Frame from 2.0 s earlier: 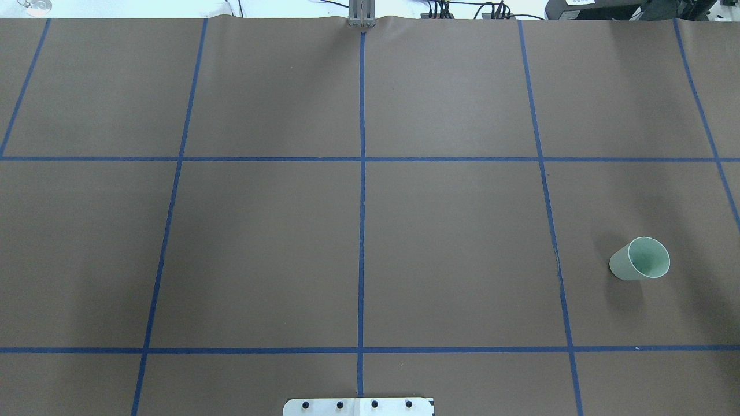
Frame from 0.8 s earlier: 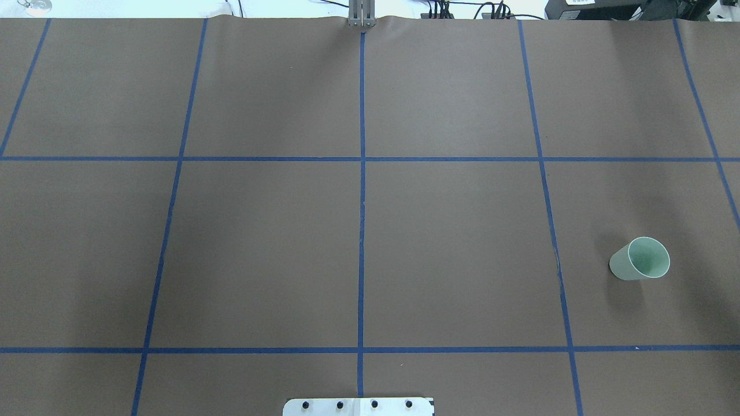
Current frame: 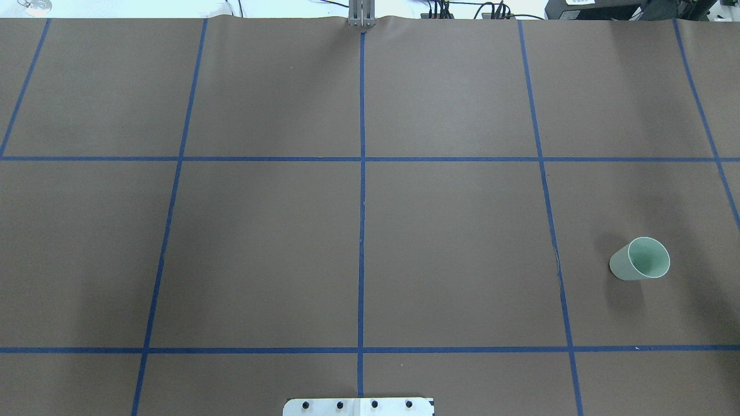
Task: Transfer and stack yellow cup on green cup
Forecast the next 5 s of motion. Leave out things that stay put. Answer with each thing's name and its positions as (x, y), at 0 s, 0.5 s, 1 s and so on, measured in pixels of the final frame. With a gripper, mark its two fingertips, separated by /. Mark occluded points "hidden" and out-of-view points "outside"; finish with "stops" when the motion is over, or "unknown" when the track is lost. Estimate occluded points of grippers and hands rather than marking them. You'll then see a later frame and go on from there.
robot's left gripper: outside outside outside/(8, 189) outside outside outside outside outside outside outside outside
robot's right gripper: outside outside outside outside (730, 205)/outside (723, 209)/outside (720, 211)/outside (714, 216)/outside (710, 218)/outside stops

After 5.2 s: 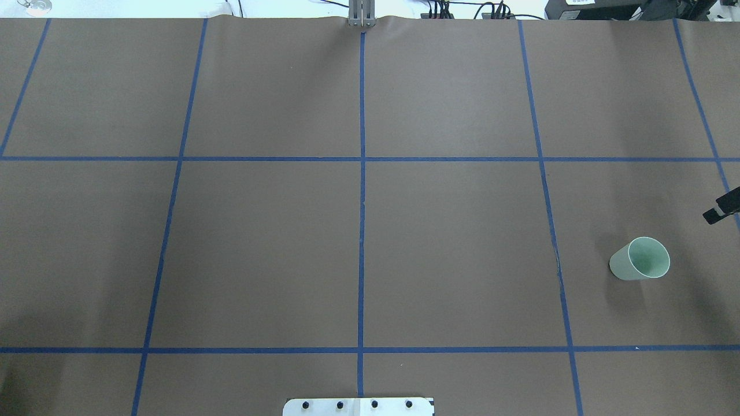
robot's right gripper: (707, 220)/(739, 215) (707, 220)/(738, 215) (707, 221)/(738, 215) (706, 223)/(738, 217) (705, 223)/(736, 216) (704, 223)/(735, 216) (702, 221)/(732, 214) (697, 215)/(727, 208) (692, 210)/(722, 203) (689, 208)/(719, 200) (685, 203)/(715, 196)

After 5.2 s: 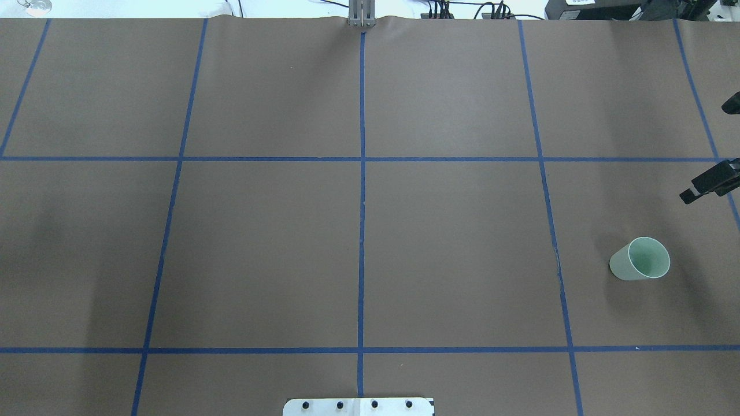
yellow cup: hidden hidden (72, 111) (170, 94) (276, 100) (353, 156) (408, 211) (417, 217) (423, 208) stops
robot's left gripper: outside outside (18, 141)/(56, 128) (168, 96)/(202, 93) (275, 106)/(305, 113) (351, 155)/(375, 173) (409, 215)/(428, 240) (414, 217)/(434, 243) (421, 201)/(442, 228) stops
robot's right gripper: (683, 200)/(713, 194) (671, 185)/(701, 178) (646, 156)/(677, 151) (603, 127)/(639, 126) (551, 113)/(590, 116) (501, 116)/(540, 120) (466, 128)/(504, 135) (453, 135)/(492, 143) (435, 160)/(476, 169) (433, 175)/(474, 184) (425, 199)/(466, 205)

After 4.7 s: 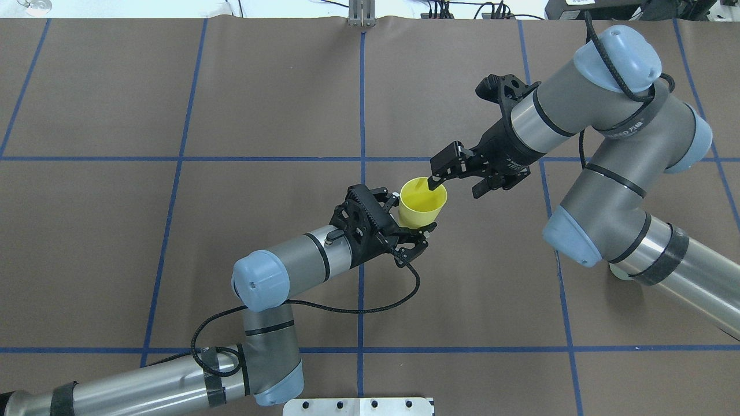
yellow cup: (422, 202) (423, 209) (423, 215) (428, 224) (427, 226) (426, 229) (426, 230) (432, 234) (506, 217) (580, 199) (642, 205)
robot's left gripper: (417, 196)/(438, 224) (418, 202)/(438, 229) (419, 208)/(439, 236) (423, 216)/(442, 245) (421, 219)/(440, 248) (420, 221)/(439, 250) (420, 222)/(439, 251) (423, 228)/(449, 268) (423, 227)/(449, 267) (403, 196)/(434, 232) (367, 162)/(404, 185)
robot's right gripper: (431, 185)/(472, 193) (424, 206)/(464, 211) (425, 208)/(464, 212) (426, 214)/(462, 217) (428, 219)/(460, 221) (430, 224)/(455, 225) (433, 227)/(450, 228) (445, 225)/(446, 225) (475, 203)/(476, 203) (561, 182)/(563, 182) (690, 207)/(692, 207)

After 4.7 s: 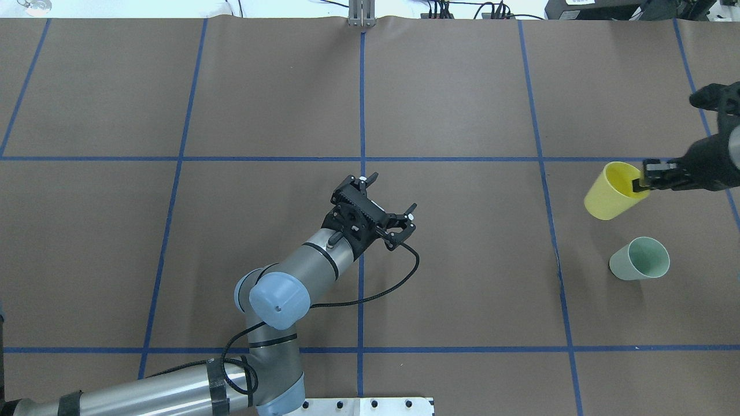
yellow cup: (616, 191) (666, 218) (696, 238) (685, 241) (674, 244) (664, 248) (655, 252) (646, 255) stops
robot's left gripper: (382, 176)/(418, 205) (362, 157)/(399, 177) (358, 158)/(395, 176) (356, 159)/(393, 178) (356, 159)/(392, 178) (356, 159)/(392, 178) (356, 159)/(393, 178) (357, 159)/(394, 178) (346, 141)/(383, 157) (265, 70)/(304, 81) (147, 19)/(192, 30)
robot's right gripper: (630, 187)/(631, 187) (719, 227)/(720, 227) (711, 235)/(712, 235) (698, 240)/(699, 240) (693, 240)/(694, 241) (687, 235)/(689, 236) (688, 236)/(689, 236) (678, 236)/(699, 237) (670, 228)/(718, 231) (682, 184)/(729, 191) (705, 147)/outside

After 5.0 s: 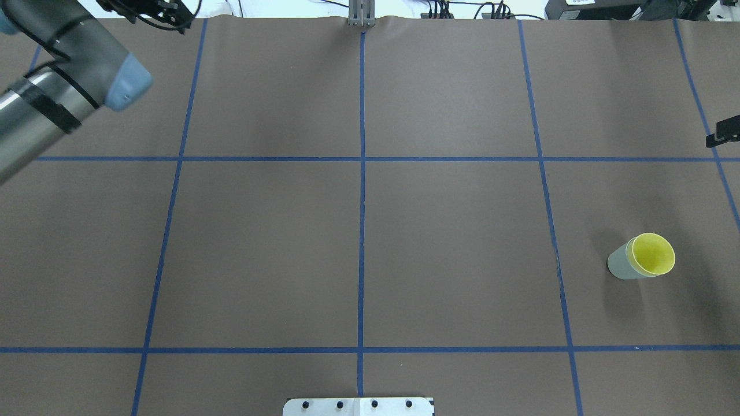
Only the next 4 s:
robot's left gripper: (141, 17)/(186, 27) outside outside outside outside outside outside outside outside
robot's right gripper: (707, 146)/outside (739, 132)/outside outside outside stops

